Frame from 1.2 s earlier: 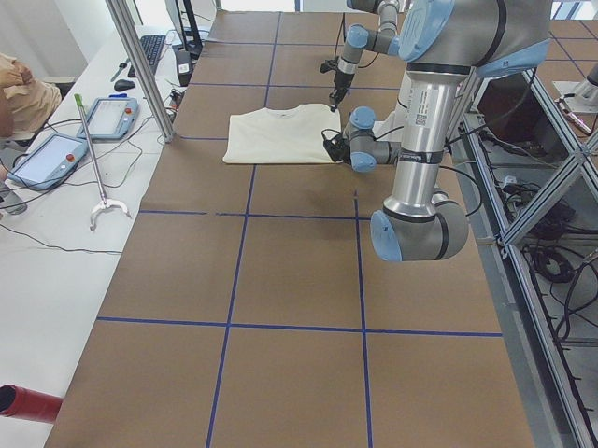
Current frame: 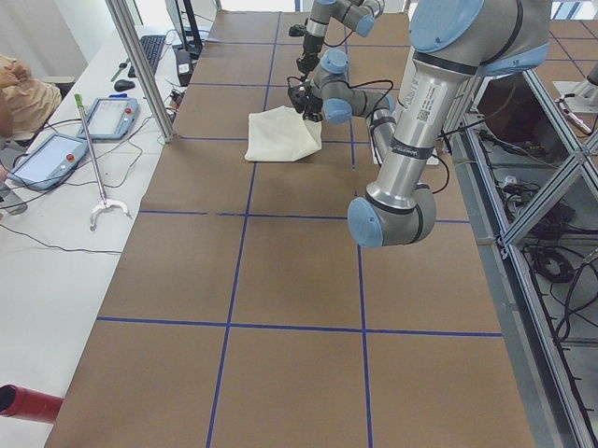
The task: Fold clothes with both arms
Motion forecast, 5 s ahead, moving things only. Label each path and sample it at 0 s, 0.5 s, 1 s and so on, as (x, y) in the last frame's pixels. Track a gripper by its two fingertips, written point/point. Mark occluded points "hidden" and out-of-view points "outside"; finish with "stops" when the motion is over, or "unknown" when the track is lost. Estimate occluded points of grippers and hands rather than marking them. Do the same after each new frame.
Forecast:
robot's left gripper: (305, 119)/(305, 118) (273, 134)/(272, 133) (251, 142)/(251, 141) (244, 149)/(242, 139) (267, 155)/(267, 155) (277, 148)/(277, 148) (297, 149)/(297, 149) (315, 151)/(316, 150) (298, 140)/(298, 140) (284, 141)/(284, 141) (281, 155)/(281, 155)
robot's right gripper: (303, 83)/(303, 83) (276, 94)/(276, 94) (266, 105)/(267, 105) (262, 112)/(262, 112) (261, 112)/(262, 111) (260, 111)/(261, 111) (260, 111)/(260, 111) (260, 111)/(260, 110) (257, 110)/(258, 109) (249, 99)/(257, 95) (252, 98)/(264, 93)

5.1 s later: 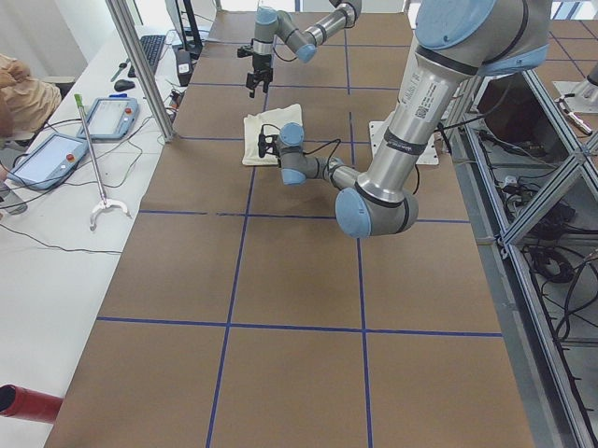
robot's left gripper: (279, 157)/(279, 157) (275, 155)/(275, 155) (261, 168)/(261, 168) (237, 221)/(237, 220) (221, 279)/(222, 279) (262, 294)/(268, 273) (287, 310)/(293, 278) (291, 317)/(296, 284) (285, 320)/(291, 287) stops
robot's right gripper: (253, 98)/(265, 93) (257, 96)/(268, 92) (263, 77)/(274, 73) (267, 36)/(272, 30) (281, 16)/(282, 8) (294, 18)/(295, 12) stops

